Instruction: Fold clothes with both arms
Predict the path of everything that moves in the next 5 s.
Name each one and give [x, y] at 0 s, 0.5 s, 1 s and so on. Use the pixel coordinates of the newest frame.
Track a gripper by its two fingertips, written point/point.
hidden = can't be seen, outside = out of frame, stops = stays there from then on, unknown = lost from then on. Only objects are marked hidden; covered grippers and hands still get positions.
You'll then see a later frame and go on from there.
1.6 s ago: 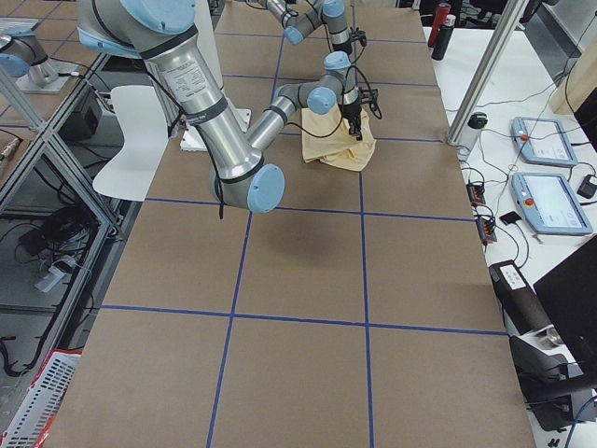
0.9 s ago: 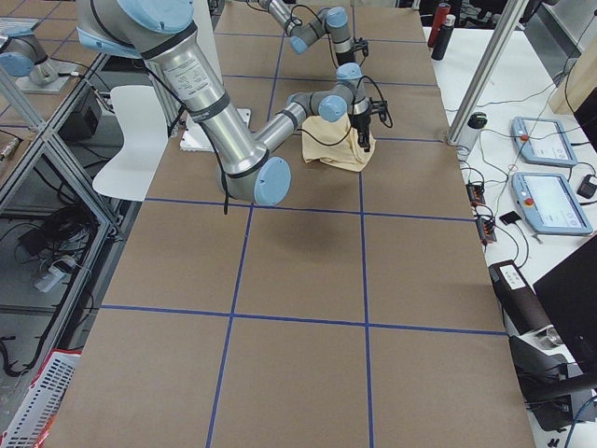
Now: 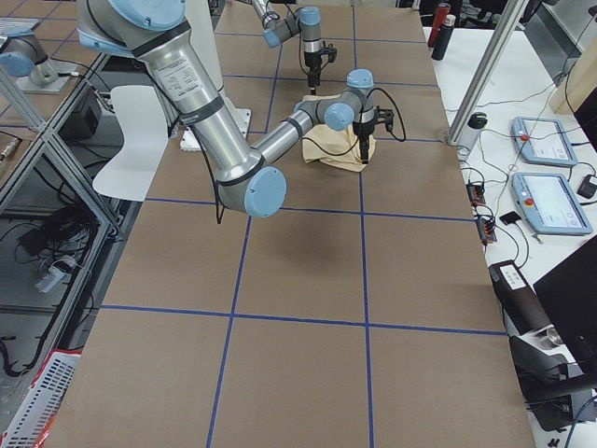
pale yellow shirt: [337, 133] [337, 133] [337, 133] [337, 133] [337, 132] [341, 128] [353, 120] [365, 112] stops
robot's left gripper: [319, 87]/[315, 95] [306, 96]/[302, 104] [305, 98]/[302, 105] [304, 101]/[303, 105] [307, 101]/[307, 101] [327, 91]/[327, 91] [365, 86]/[365, 87] [395, 85]/[395, 85] [402, 73]/[399, 79] [395, 63]/[389, 74] [395, 63]/[389, 74]
robot's right gripper: [365, 147]/[365, 163] [365, 146]/[365, 163] [365, 146]/[365, 162] [365, 146]/[365, 162] [365, 145]/[365, 162] [365, 145]/[364, 161] [364, 144]/[364, 161] [364, 144]/[364, 160] [362, 138]/[361, 155] [357, 124]/[354, 139] [358, 125]/[355, 134]

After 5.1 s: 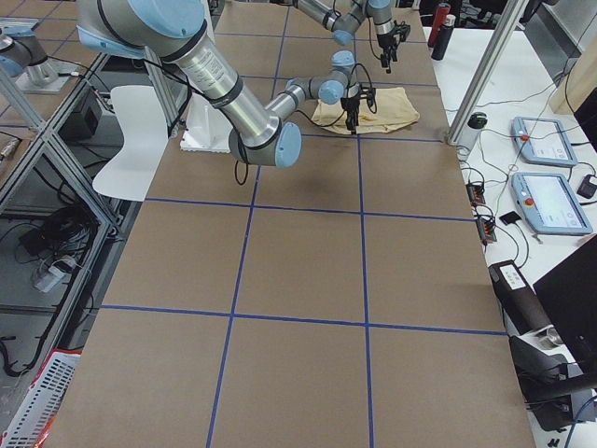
pale yellow shirt: [367, 111] [367, 111] [367, 111] [367, 111] [364, 114] [357, 120] [347, 128] stops
robot's right gripper: [356, 126]/[354, 134] [352, 129]/[350, 136] [350, 130]/[348, 136] [349, 132]/[348, 133] [348, 131]/[348, 132] [332, 143]/[332, 143] [320, 148]/[320, 150] [331, 129]/[329, 142] [333, 124]/[330, 136] [329, 130]/[328, 137] [326, 138]/[326, 138]

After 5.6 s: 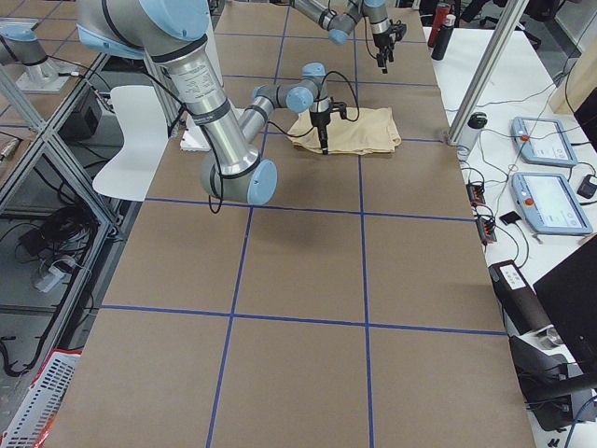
robot's left gripper: [391, 63]/[385, 74] [389, 64]/[383, 74] [356, 74]/[351, 81] [324, 95]/[322, 101] [312, 101]/[312, 109] [308, 106]/[308, 111] [307, 107]/[307, 111] [306, 107]/[306, 112] [305, 108]/[305, 108] [302, 102]/[302, 102] [302, 103]/[302, 103]
robot's right gripper: [325, 149]/[326, 154] [326, 134]/[326, 147] [321, 132]/[320, 147] [318, 140]/[317, 156] [318, 142]/[317, 158] [318, 142]/[317, 158] [318, 141]/[317, 157] [318, 141]/[317, 157] [318, 141]/[317, 157] [316, 140]/[314, 156] [319, 135]/[314, 150]

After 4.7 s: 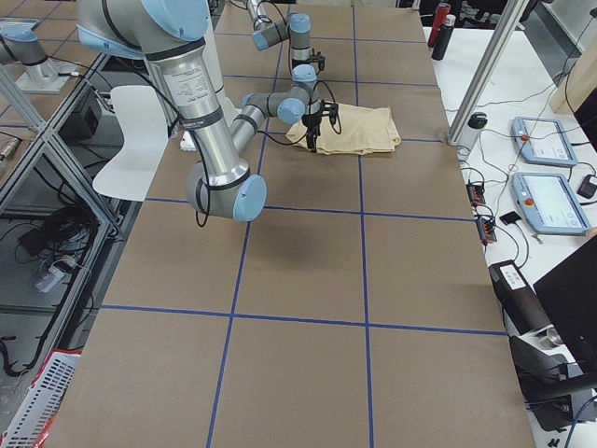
pale yellow shirt: [343, 129] [343, 128] [343, 128] [343, 128] [343, 128] [343, 128] [341, 127] [339, 126] [331, 125] [315, 125] [306, 126]
robot's left gripper: [302, 102]/[302, 102] [302, 103]/[302, 103] [302, 103]/[302, 103] [302, 102]/[302, 102] [302, 102]/[302, 102] [302, 102]/[302, 102] [302, 102]/[302, 102] [302, 101]/[302, 101] [293, 92]/[293, 92] [268, 83]/[268, 84] [276, 87]/[276, 87]
robot's right gripper: [318, 137]/[314, 152] [320, 137]/[315, 151] [321, 143]/[317, 153] [322, 143]/[318, 153] [321, 146]/[319, 153] [320, 147]/[319, 152] [319, 146]/[319, 147] [319, 145]/[319, 146] [307, 136]/[307, 137] [282, 127]/[282, 127] [290, 134]/[290, 134]

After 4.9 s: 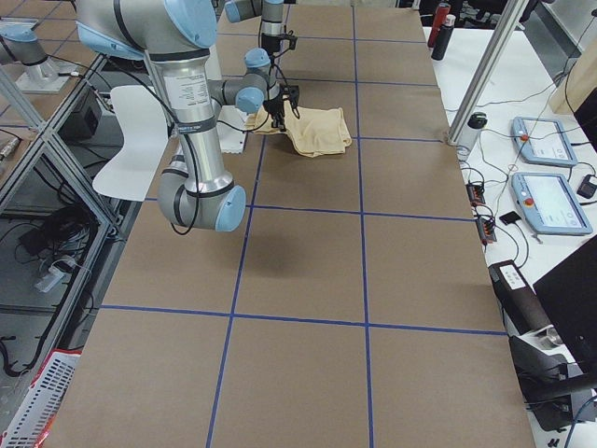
pale yellow shirt: [303, 125] [315, 127] [326, 129] [329, 130] stops
robot's left gripper: [269, 85]/[269, 85] [298, 89]/[298, 89] [318, 91]/[318, 91] [331, 97]/[331, 97] [336, 98]/[336, 98] [345, 81]/[341, 92] [352, 72]/[345, 82] stops
robot's right gripper: [284, 131]/[284, 131] [310, 138]/[310, 138] [328, 138]/[328, 138] [340, 140]/[340, 140] [353, 141]/[352, 145] [354, 113]/[351, 129] [323, 113]/[318, 126] [318, 126]/[316, 131] [333, 129]/[332, 133] [358, 129]/[358, 132] [369, 123]/[369, 128]

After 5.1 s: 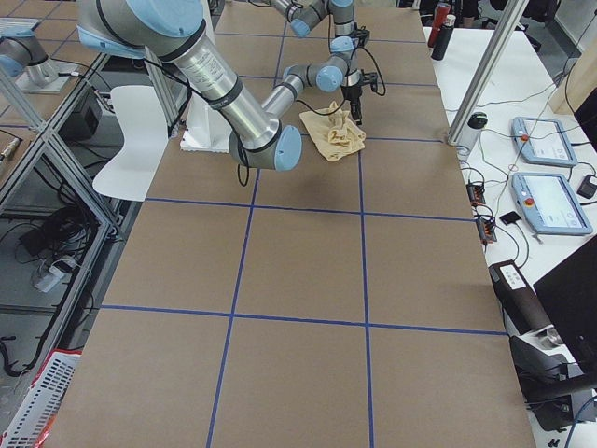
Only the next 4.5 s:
robot's left gripper: [350, 70]/[343, 80] [349, 70]/[343, 80] [349, 69]/[343, 80] [349, 69]/[343, 80] [349, 69]/[343, 79] [349, 69]/[343, 79] [348, 57]/[341, 67] [353, 24]/[344, 35] outside outside
robot's right gripper: [361, 121]/[361, 125] [332, 124]/[331, 130] [329, 132]/[330, 137] [342, 135]/[342, 135] [366, 140]/[366, 140] [371, 123]/[374, 130] [371, 117]/[374, 131] [371, 139]/[377, 155] [370, 192]/[380, 213] [334, 272]/[345, 303]

